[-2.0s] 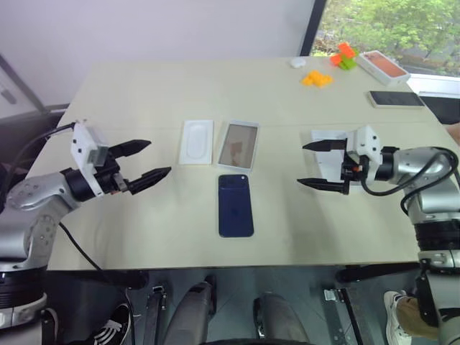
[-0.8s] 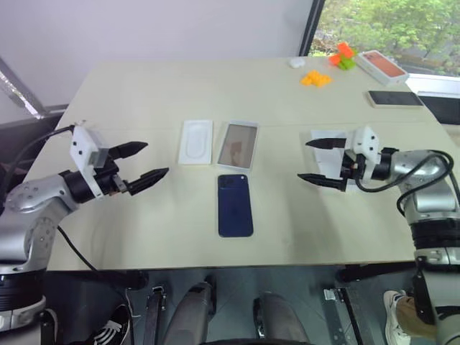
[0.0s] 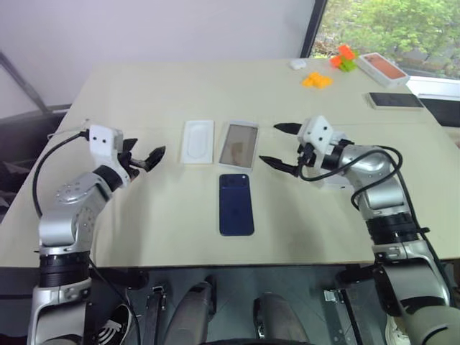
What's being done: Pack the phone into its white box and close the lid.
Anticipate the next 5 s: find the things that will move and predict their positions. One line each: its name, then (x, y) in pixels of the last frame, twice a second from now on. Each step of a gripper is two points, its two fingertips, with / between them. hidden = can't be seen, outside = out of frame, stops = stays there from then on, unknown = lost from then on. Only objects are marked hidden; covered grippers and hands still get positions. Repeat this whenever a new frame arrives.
white molded insert tray: (197, 142) (197, 142) (200, 142) (200, 142) (206, 137) (217, 135) (231, 133) (238, 135) (238, 141) stops
left gripper: (138, 139)/(165, 147) (160, 157)/(183, 155) (176, 160)/(190, 149) (183, 159)/(195, 146) (193, 160)/(195, 155) (203, 157)/(205, 153) (216, 155)/(218, 150) (223, 155)/(225, 151) (224, 160)/(227, 154) (225, 161)/(233, 150) (228, 156)/(236, 146)
right gripper: (273, 126)/(259, 156) (271, 133)/(259, 162) (271, 131)/(258, 161) (271, 132)/(258, 162) (272, 131)/(258, 161) (278, 133)/(264, 163) (286, 136)/(272, 165) (290, 136)/(277, 165) stops

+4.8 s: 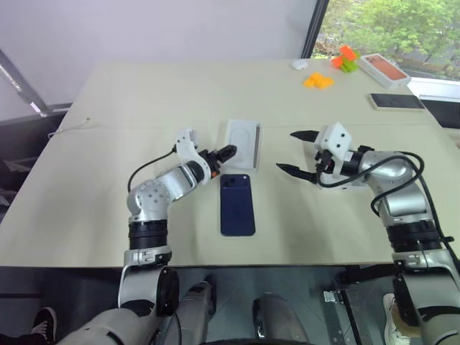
left gripper: (226, 159)/(236, 147) (231, 153)/(236, 144) (236, 152)/(239, 146) (243, 157)/(246, 153) (248, 157)/(250, 153) (242, 154)/(245, 150) (230, 149)/(233, 144) (213, 150)/(217, 144) (197, 150)/(201, 145) (180, 183)/(185, 179) (197, 203)/(203, 199)
right gripper: (290, 134)/(275, 164) (288, 133)/(273, 163) (287, 131)/(273, 161) (289, 131)/(274, 160) (289, 130)/(274, 159) (288, 128)/(273, 157) (287, 128)/(272, 157) (283, 128)/(269, 159) (280, 129)/(266, 160) (267, 149)/(257, 183) (259, 194)/(257, 192)

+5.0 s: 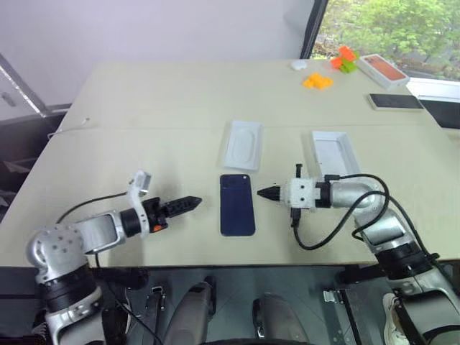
dark blue phone: (237, 205) (239, 205) (233, 205) (228, 203) (224, 201) (222, 200) (220, 198) (214, 192) (212, 191) (189, 178) (181, 169)
white box lid: (336, 158) (338, 161) (339, 162) (341, 163) (343, 165) (344, 165) (344, 165) (344, 164) stops
left gripper: (197, 203)/(203, 199) (216, 201)/(222, 196) (219, 201)/(232, 193) (221, 201)/(233, 193) (224, 200)/(232, 194) (224, 198)/(230, 193) (220, 195)/(225, 190) (205, 189)/(209, 184) (203, 186)/(206, 182) (181, 175)/(185, 170) (173, 167)/(176, 162)
right gripper: (259, 194)/(257, 192) (262, 206)/(260, 203) (251, 204)/(249, 203) (245, 206)/(243, 204) (241, 207)/(238, 206) (238, 207)/(236, 205) (237, 203)/(235, 201) (237, 202)/(234, 201) (237, 199)/(235, 197) (243, 152)/(234, 177) (244, 154)/(234, 180)

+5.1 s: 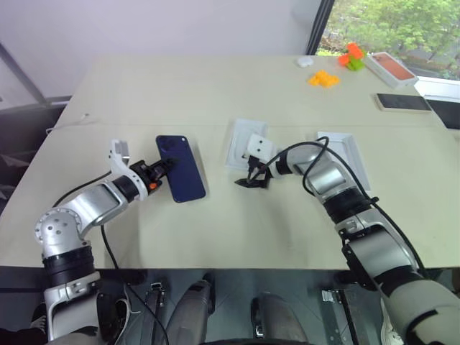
white molded insert tray: (247, 144) (257, 157) (268, 171) (267, 179) (261, 183) (255, 187) (256, 190) (256, 190) (255, 191) (253, 191) hidden
white box base: (247, 145) (257, 159) (268, 172) (267, 180) (261, 184) (255, 189) (256, 191) (256, 192) (255, 192) stops
dark blue phone: (180, 168) (182, 167) (183, 166) (196, 168) (219, 170) (243, 173) (255, 184) (257, 188) (256, 190) (254, 190) (251, 193)
left gripper: (172, 166)/(175, 161) (174, 165)/(177, 160) (176, 164)/(180, 159) (189, 164)/(193, 159) (213, 166)/(217, 161) (237, 168)/(240, 163) (249, 178)/(253, 174) (251, 182)/(255, 177) (249, 181)/(259, 175) (248, 180)/(264, 171) (237, 181)/(248, 175)
right gripper: (244, 157)/(234, 182) (255, 174)/(249, 192) (266, 190)/(264, 202) (269, 193)/(267, 206) (278, 180)/(275, 201) (287, 167)/(282, 195) (290, 165)/(284, 195) (288, 163)/(282, 194) (285, 163)/(278, 193) (281, 162)/(275, 193) (280, 160)/(273, 190)

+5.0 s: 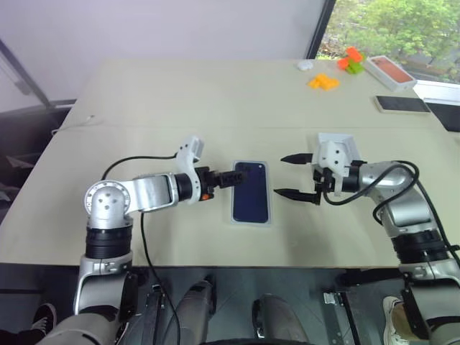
white box base: (252, 193) (252, 193) (252, 193) (252, 193) (252, 193) (252, 193) (258, 193) (289, 194) (306, 195) (312, 194) (305, 194)
dark blue phone: (251, 193) (251, 193) (251, 193) (251, 193) (251, 193) (251, 193) (258, 193) (289, 193) (306, 194) (312, 194) (305, 193)
white box lid: (343, 162) (343, 162) (343, 162) (343, 162) (343, 162) (344, 162) (347, 164) (352, 165) (354, 164) (354, 164) (350, 161)
left gripper: (237, 181)/(248, 175) (238, 168)/(241, 162) (242, 187)/(244, 182) (227, 170)/(231, 165) (220, 182)/(224, 177) (216, 192)/(219, 188) (233, 194)/(236, 191) (266, 196)/(268, 193) (282, 196)/(284, 193) (288, 194)/(290, 192) (286, 179)/(301, 187)
right gripper: (280, 160)/(273, 190) (264, 172)/(263, 175) (258, 186)/(256, 189) (263, 171)/(261, 177) (278, 165)/(270, 188) (278, 186)/(275, 194) (279, 192)/(278, 194) (308, 189)/(307, 191) (325, 190)/(324, 192) (331, 190)/(330, 192) (330, 164)/(325, 189)

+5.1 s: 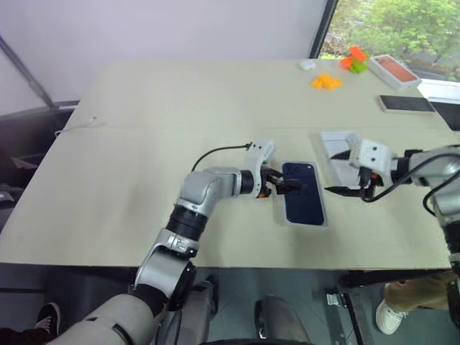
white box base: (303, 194) (300, 193) (299, 192) (297, 192) (297, 192) (296, 192) (291, 190) (288, 190) (290, 190) (295, 191) (299, 191)
dark blue phone: (303, 193) (299, 192) (299, 192) (297, 191) (296, 191) (295, 191) (291, 190) (288, 189) (290, 190) (295, 190) (299, 190)
white box lid: (349, 160) (346, 158) (344, 158) (338, 152) (323, 129) (278, 134) (244, 170) (250, 180) (258, 183) (262, 181) (263, 178)
left gripper: (285, 175)/(303, 185) (250, 160)/(271, 171) (206, 158)/(222, 176) (196, 169)/(209, 195) (192, 163)/(206, 189) (188, 158)/(204, 179) (190, 157)/(206, 172) (229, 174)/(234, 174) (242, 178)/(245, 175) (248, 177)/(250, 174) (252, 176)/(254, 173)
right gripper: (329, 158)/(323, 188) (336, 137)/(317, 160) (318, 153)/(316, 162) (319, 156)/(317, 158) (307, 132)/(305, 130) (272, 134)/(269, 130) (240, 166)/(236, 162) (245, 174)/(241, 171) (253, 179)/(240, 162) (276, 164)/(262, 159) (307, 145)/(298, 165)

